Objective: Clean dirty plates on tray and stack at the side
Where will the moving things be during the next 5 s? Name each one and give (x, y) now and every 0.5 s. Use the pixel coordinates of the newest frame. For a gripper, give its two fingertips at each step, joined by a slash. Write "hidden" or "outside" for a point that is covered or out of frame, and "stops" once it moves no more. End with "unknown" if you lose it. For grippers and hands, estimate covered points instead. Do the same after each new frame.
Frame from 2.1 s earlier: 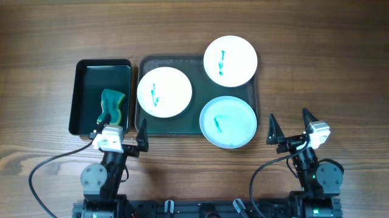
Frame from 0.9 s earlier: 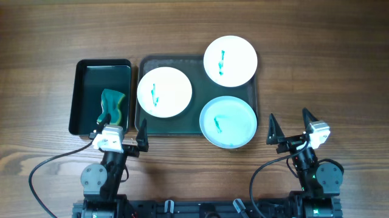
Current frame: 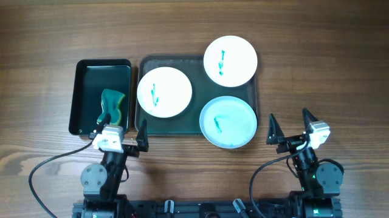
green and yellow sponge: (111, 107) (111, 107) (111, 107) (111, 107) (111, 107) (111, 107) (111, 108) (111, 110) (113, 108) (115, 106) (138, 89)
robot's left gripper: (109, 114)/(142, 119) (109, 114)/(142, 119) (107, 115)/(140, 118) (97, 93)/(132, 91) (105, 85)/(136, 78) (87, 98)/(117, 87) (85, 102)/(108, 93) (104, 107)/(124, 103) (111, 104)/(111, 104) (112, 103)/(112, 103) (129, 78)/(129, 78)
robot's right gripper: (272, 114)/(303, 109) (272, 114)/(303, 109) (268, 116)/(298, 110) (259, 92)/(286, 87) (214, 87)/(231, 88) (189, 84)/(198, 85) (190, 92)/(190, 92) stops

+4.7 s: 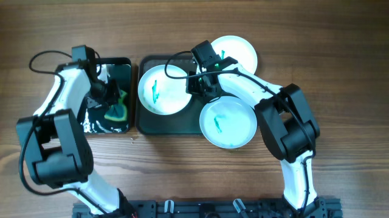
green and yellow sponge: (116, 106) (149, 81) (164, 94) (156, 97) (169, 89) (170, 88) (152, 94) (132, 68) (132, 68) (132, 68) (139, 68)
white plate: (165, 90) (167, 92) (168, 92) (167, 92) (168, 91) (168, 92) (167, 93) (179, 81) (191, 58) (192, 72) (271, 78)
robot's left gripper: (115, 100)/(115, 100) (148, 75)/(148, 75) (172, 89)/(172, 89) (149, 93)/(149, 93) (169, 80)/(169, 80) (179, 92)/(179, 92) (153, 86)/(153, 86) (130, 59)/(130, 59) (130, 58)/(130, 58) (130, 58)/(130, 58) (140, 57)/(140, 57)
robot's right gripper: (190, 91)/(190, 91) (192, 94)/(192, 94) (193, 94)/(194, 94) (193, 94)/(193, 94) (193, 93)/(194, 93) (192, 94)/(192, 94) (192, 94)/(192, 94) (206, 75)/(206, 75) (208, 62)/(208, 62) (210, 70)/(210, 70) (312, 77)/(312, 77)

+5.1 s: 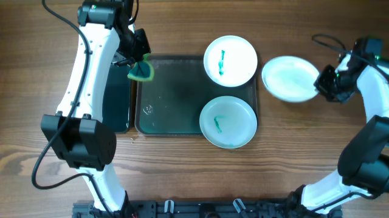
green and yellow sponge: (141, 68) (141, 68) (143, 68) (146, 69) (155, 71) (158, 77) (165, 91) (166, 92) (160, 76) (139, 62) (139, 62)
white plate: (291, 79) (295, 87) (297, 90) stops
light blue plate: (228, 122) (228, 122) (228, 122) (176, 98) (175, 95) (174, 87) (173, 87) (170, 89) (172, 91) (201, 100) (214, 104)
robot's left gripper: (140, 57)/(140, 57) (140, 57)/(140, 57) (142, 57)/(142, 57) (145, 57)/(145, 57) (154, 61)/(154, 61) (157, 65)/(157, 65) (183, 85)/(183, 85) (175, 84)/(175, 84) (162, 82)/(162, 82) (135, 53)/(135, 53) (135, 54)/(135, 54)
robot's right gripper: (318, 87)/(318, 87) (304, 102)/(312, 108) (251, 126)/(258, 128) (204, 95)/(204, 95) (200, 88)/(206, 90) (200, 89)/(200, 89) (200, 89)/(200, 89) (197, 90)/(197, 90) (196, 91)/(196, 91) (224, 83)/(224, 83) (248, 100)/(258, 101)

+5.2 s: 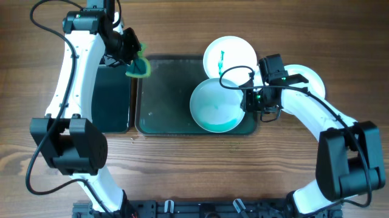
green and yellow sponge: (139, 62) (140, 63) (140, 64) (140, 64) (145, 65) (153, 67) (155, 67) (157, 67) (167, 72) (190, 92) (192, 93)
light blue plate: (218, 105) (206, 102) (213, 59) (268, 68) (294, 79) (297, 88) stops
white plate: (230, 61) (230, 56) (230, 56) (230, 56) (230, 56) (230, 56) (216, 82) (212, 86) (192, 87) stops
robot's left gripper: (135, 54)/(135, 54) (137, 55)/(137, 55) (137, 56)/(137, 56) (137, 56)/(137, 56) (138, 56)/(138, 56) (150, 58)/(151, 58) (154, 58)/(154, 58) (154, 58)/(154, 58) (167, 64)/(167, 64) (183, 84)/(183, 84) (179, 90)/(179, 90)
robot's right gripper: (241, 106)/(250, 107) (235, 99)/(235, 99) (240, 65)/(240, 65) (266, 75)/(266, 75) (326, 93)/(331, 97) (254, 63)/(261, 67) (238, 92)/(238, 92) (233, 73)/(242, 72) (215, 96)/(215, 96) (214, 96)/(214, 96) (211, 96)/(211, 96)

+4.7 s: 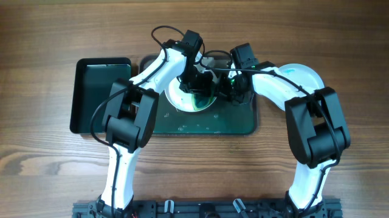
green and yellow sponge: (203, 97) (182, 90) (166, 78) (154, 64) (151, 61) (152, 62) (128, 72) (110, 88) (109, 105) stops
white plate: (191, 87) (189, 85) (194, 83) (204, 83) (218, 71) (220, 83) (265, 89) (299, 90) stops
robot's left gripper: (211, 95)/(211, 95) (164, 85)/(164, 85) (204, 81)/(204, 81) (152, 51)/(152, 51) (151, 52)/(152, 52) (152, 53)/(152, 53) (151, 57)/(151, 57) (100, 84)/(100, 84) (91, 83)/(120, 73) (96, 71)/(127, 62) (97, 71)/(127, 62)
robot's right gripper: (215, 95)/(215, 95) (210, 96)/(210, 96) (214, 95)/(214, 95) (224, 86)/(225, 86) (235, 73)/(235, 73) (227, 85)/(227, 85) (326, 106)/(326, 107) (301, 76)/(324, 93) (289, 76)/(316, 88) (295, 95)/(329, 101) (277, 105)/(314, 94)

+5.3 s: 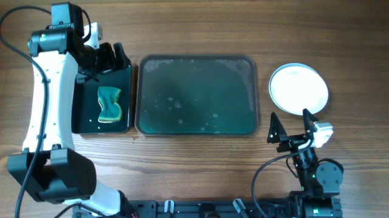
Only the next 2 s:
robot's left gripper: (97, 71)/(127, 62) (97, 70)/(127, 62) (105, 88)/(138, 89) (107, 115)/(139, 117) (107, 115)/(139, 117)

